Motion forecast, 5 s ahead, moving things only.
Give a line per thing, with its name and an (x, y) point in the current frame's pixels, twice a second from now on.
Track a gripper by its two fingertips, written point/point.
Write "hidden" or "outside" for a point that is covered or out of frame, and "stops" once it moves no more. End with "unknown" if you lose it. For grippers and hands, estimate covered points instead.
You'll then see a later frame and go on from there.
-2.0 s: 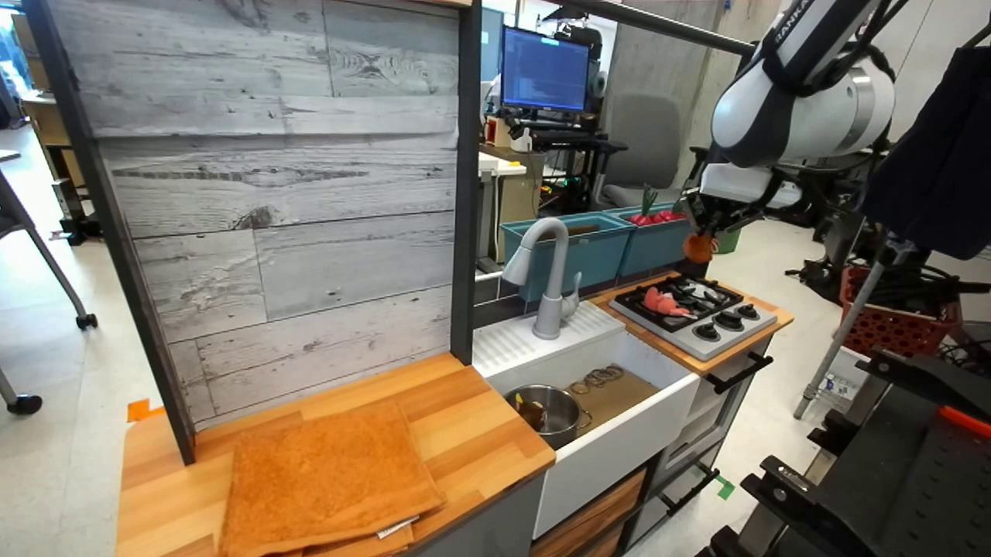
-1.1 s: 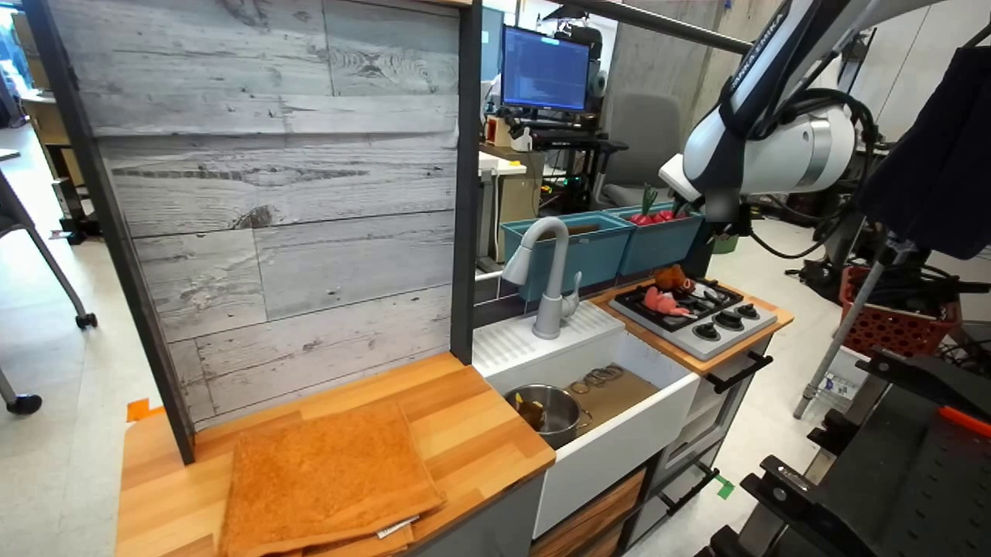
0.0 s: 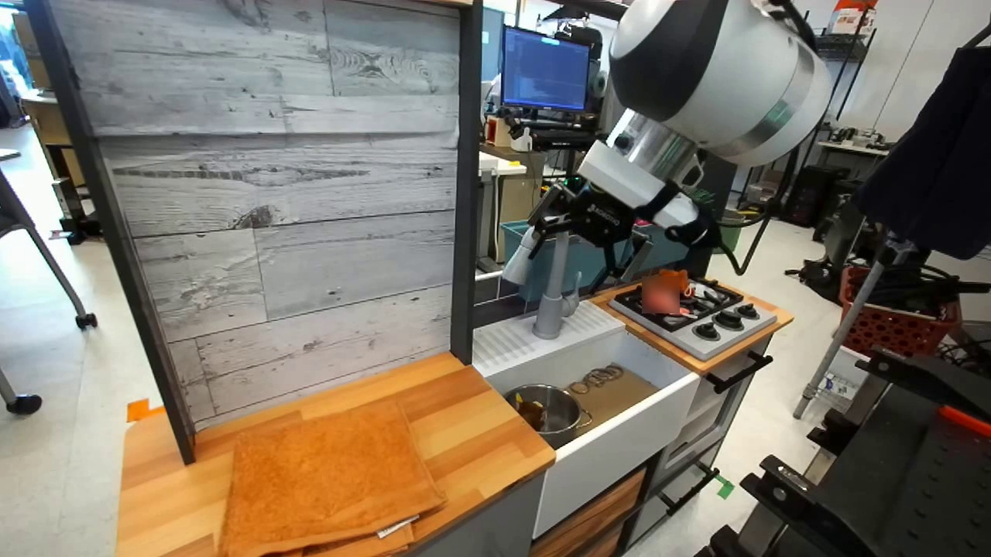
gripper: (588, 292)/(533, 261) (592, 341)/(535, 310) (638, 333)/(575, 326) (633, 334)/(571, 330) (632, 363)/(573, 374) (590, 389)/(535, 403) (571, 396)/(520, 409) (554, 396)/(515, 406) (564, 399)/(519, 411) (582, 426)/(541, 438) (569, 430)/(556, 434)

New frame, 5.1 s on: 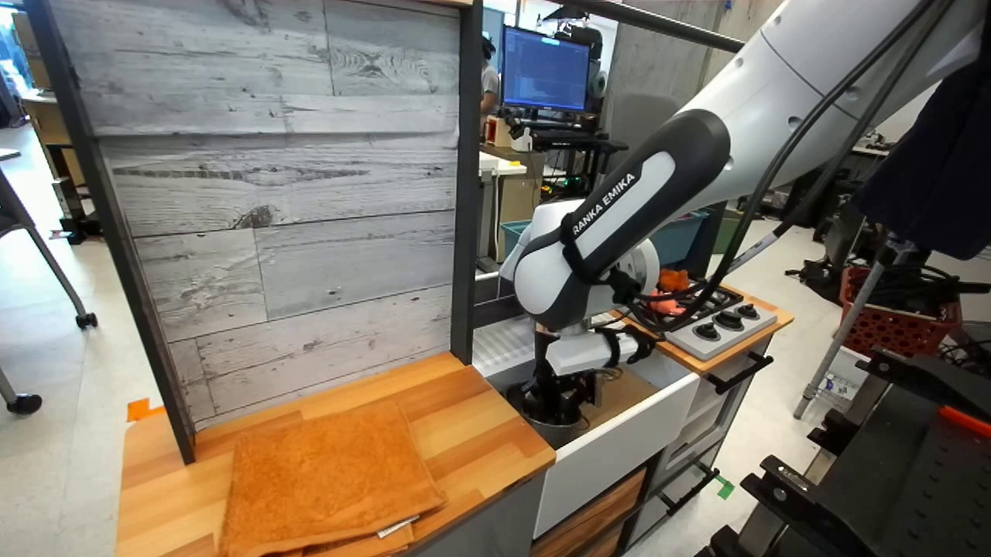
gripper: (565, 431)/(556, 434) (531, 421)/(531, 421) (511, 399)/(511, 399) (559, 386)/(538, 395) (578, 354)/(533, 363) (587, 392)/(542, 399) (567, 409)/(535, 415) (565, 396)/(516, 404) (557, 409)/(522, 414) (561, 408)/(518, 415) (546, 417)/(530, 419)

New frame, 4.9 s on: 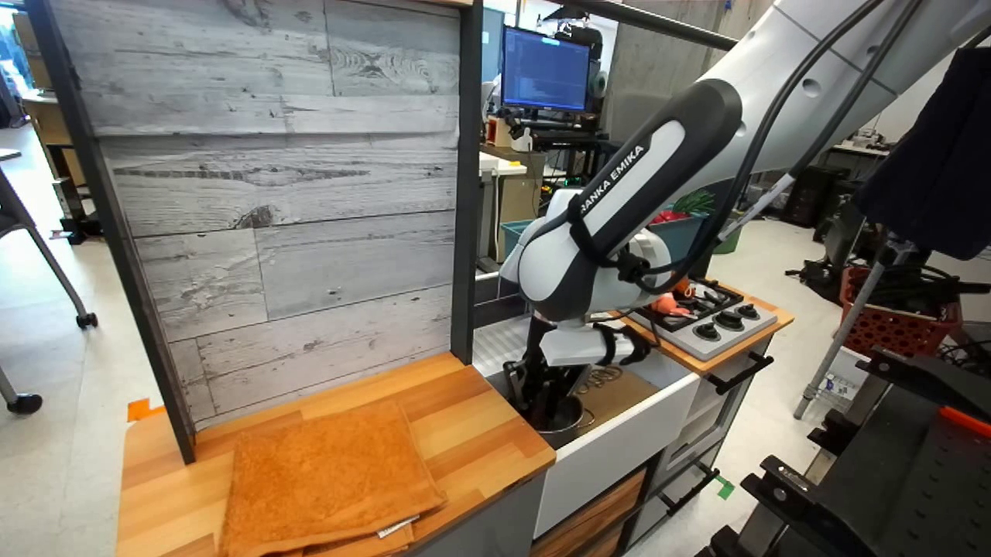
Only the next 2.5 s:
brown plush toy: (531, 416) (508, 401) (486, 387) (464, 373) (463, 381) (462, 389)
gripper: (550, 415)/(527, 419) (528, 422)/(525, 423) (527, 405)/(524, 406) (470, 370)/(466, 371) (481, 361)/(461, 364) (467, 361)/(398, 360)

